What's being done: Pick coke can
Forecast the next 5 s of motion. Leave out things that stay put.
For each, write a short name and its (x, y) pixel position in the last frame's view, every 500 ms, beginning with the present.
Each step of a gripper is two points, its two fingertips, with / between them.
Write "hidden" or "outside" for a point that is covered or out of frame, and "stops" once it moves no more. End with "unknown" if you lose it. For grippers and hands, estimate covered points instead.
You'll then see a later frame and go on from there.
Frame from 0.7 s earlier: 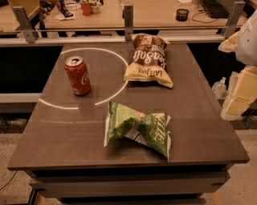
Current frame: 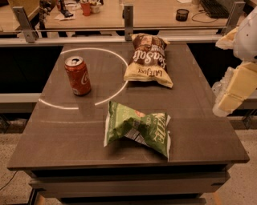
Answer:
robot gripper: (218, 113)/(217, 44) (186, 104)/(198, 42) (154, 96)/(178, 40) (125, 94)/(152, 41) (95, 92)/(120, 44) (93, 93)/(120, 45) (89, 93)/(117, 49) (83, 93)/(113, 53) (75, 92)/(103, 54) (70, 89)/(94, 55) (69, 84)/(88, 57)

